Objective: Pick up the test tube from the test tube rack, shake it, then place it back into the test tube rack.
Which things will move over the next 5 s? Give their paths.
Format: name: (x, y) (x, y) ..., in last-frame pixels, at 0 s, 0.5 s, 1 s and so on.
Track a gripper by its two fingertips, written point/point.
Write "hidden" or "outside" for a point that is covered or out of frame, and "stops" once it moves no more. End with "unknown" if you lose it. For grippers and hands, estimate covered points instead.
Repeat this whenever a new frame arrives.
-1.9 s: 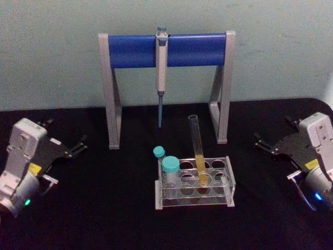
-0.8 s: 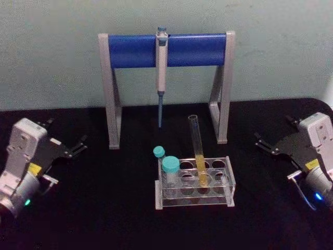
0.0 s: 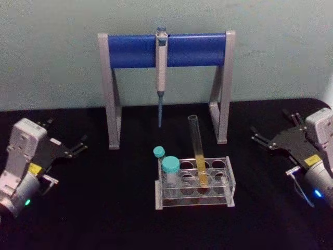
glass test tube with yellow liquid: (198, 152) (198, 152) (198, 152) (198, 152) (198, 152) (198, 152) (198, 152) (199, 151) (200, 151) (203, 140) (209, 123)
robot's right gripper: (254, 127)/(284, 110) (232, 123)/(260, 102) (200, 133)/(224, 109) (186, 131)/(209, 110) (182, 134)/(204, 115) (181, 135)/(203, 117) (181, 135)/(203, 116) (186, 131)/(198, 120) (190, 128)/(195, 123) (190, 128)/(196, 123) (198, 110)/(204, 105)

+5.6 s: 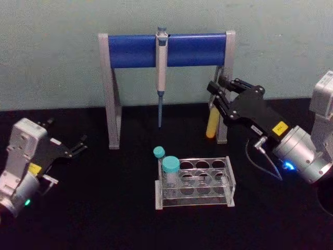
glass test tube with yellow liquid: (215, 102) (209, 107) (211, 115) (240, 124) (232, 104) (201, 110) (207, 108) (212, 105) (215, 110) (213, 126) (222, 129)
robot's right gripper: (214, 81)/(221, 76) (209, 78)/(216, 73) (205, 94)/(210, 89) (242, 101)/(248, 95) (226, 79)/(232, 73) (197, 86)/(202, 81) (218, 100)/(223, 95) (225, 87)/(231, 82) (202, 79)/(207, 75) (186, 96)/(191, 90) (219, 111)/(224, 105)

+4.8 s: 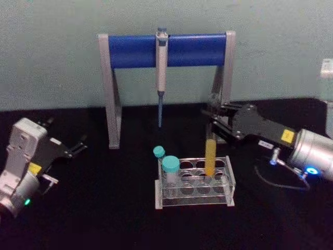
glass test tube with yellow liquid: (211, 135) (238, 120) (214, 103) (201, 117) (204, 124) (204, 127) (204, 131) (204, 135) (203, 140) (202, 145) (201, 148)
robot's right gripper: (204, 111)/(208, 104) (231, 96)/(236, 90) (210, 80)/(215, 74) (197, 93)/(202, 87) (199, 100)/(204, 94) (201, 104)/(206, 98) (200, 108)/(204, 102) (196, 114)/(201, 109) (194, 119)/(198, 114) (194, 123)/(198, 118) (194, 126)/(198, 121)

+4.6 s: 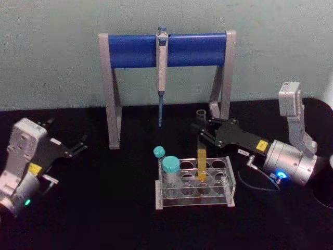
glass test tube with yellow liquid: (201, 146) (201, 148) (201, 151) (201, 153) (201, 153) (200, 152) stops
robot's right gripper: (194, 124)/(198, 119) (194, 127)/(198, 121) (194, 130)/(198, 125) (193, 131)/(197, 126) (193, 132)/(197, 127) (194, 132)/(198, 127) (192, 134)/(198, 126) (188, 138)/(201, 121) (187, 140)/(203, 119) (192, 130)/(210, 108) (225, 106)/(253, 89)

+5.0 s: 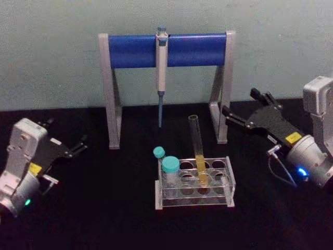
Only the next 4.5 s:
robot's right gripper: (225, 106)/(253, 89) (235, 131)/(263, 119) (235, 135)/(263, 123) stops

